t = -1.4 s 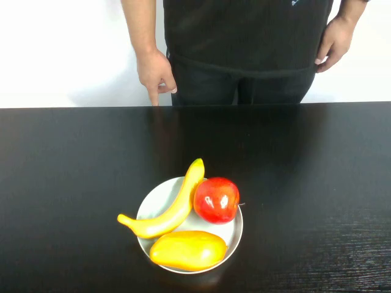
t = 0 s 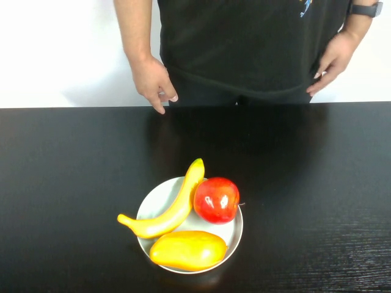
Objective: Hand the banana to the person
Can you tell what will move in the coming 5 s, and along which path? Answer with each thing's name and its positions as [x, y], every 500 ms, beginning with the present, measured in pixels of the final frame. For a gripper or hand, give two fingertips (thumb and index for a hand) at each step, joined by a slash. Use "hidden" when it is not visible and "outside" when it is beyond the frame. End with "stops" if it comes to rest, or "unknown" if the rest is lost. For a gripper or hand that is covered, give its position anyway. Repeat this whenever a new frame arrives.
yellow banana: [170, 210] [170, 210] [170, 210] [170, 210] [170, 210] [170, 210] [170, 210] [170, 211] [170, 211] [158, 194] [138, 111]
red apple: [216, 200] [216, 200] [216, 200] [216, 200] [216, 200] [216, 200] [216, 200] [217, 201] [217, 206] [213, 212] [209, 211]
hand on the left: [175, 100]/[163, 113] [173, 98]/[160, 108] [170, 97]/[156, 104] [168, 95]/[158, 99] [173, 91]/[164, 97] [172, 88]/[162, 95] [173, 88]/[163, 96] [174, 90]/[165, 97] [175, 91]/[165, 98] [173, 92]/[164, 98] [174, 126]/[212, 136]
hand on the right: [316, 77]/[308, 92] [322, 80]/[314, 92] [327, 83]/[321, 93] [331, 81]/[329, 95] [325, 76]/[326, 87] [324, 74]/[323, 85] [323, 72]/[322, 83] [323, 74]/[322, 84] [323, 75]/[322, 85] [323, 74]/[322, 84] [328, 65]/[328, 75]
robot's left gripper: outside outside [10, 283]/[10, 283] [10, 274]/[10, 274] [40, 267]/[40, 267] [164, 248]/[164, 248] [184, 230]/[204, 254] [187, 232]/[205, 257] [187, 242]/[200, 262] [176, 227]/[185, 243] [167, 137]/[181, 155]

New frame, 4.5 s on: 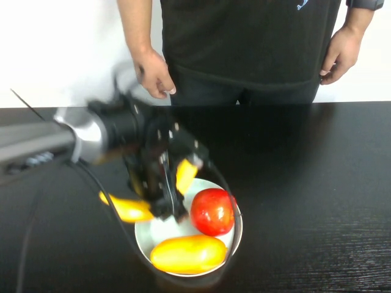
yellow banana: [158, 194] [138, 111] [157, 100] [185, 114] [187, 119] [184, 120] [185, 118] [185, 115] stops
hand on the left: [173, 92]/[164, 98] [174, 126]/[212, 136] [168, 153]/[209, 171] [161, 153]/[205, 173] [156, 150]/[198, 173] [151, 147]/[193, 172] [149, 144]/[194, 169] [146, 142]/[194, 165] [148, 144]/[192, 155] [150, 147]/[189, 142] [153, 150]/[186, 129]
hand on the right: [323, 74]/[322, 84] [328, 65]/[328, 75] [338, 46]/[336, 56] [339, 42]/[336, 56] [339, 43]/[335, 57] stops
robot's left gripper: [176, 227]/[185, 243] [167, 137]/[181, 155] [179, 138]/[193, 156] [212, 146]/[222, 162] [206, 153]/[214, 169] [203, 136]/[218, 165] [188, 85]/[205, 111] [78, 136]/[78, 136] [40, 230]/[40, 230] outside outside

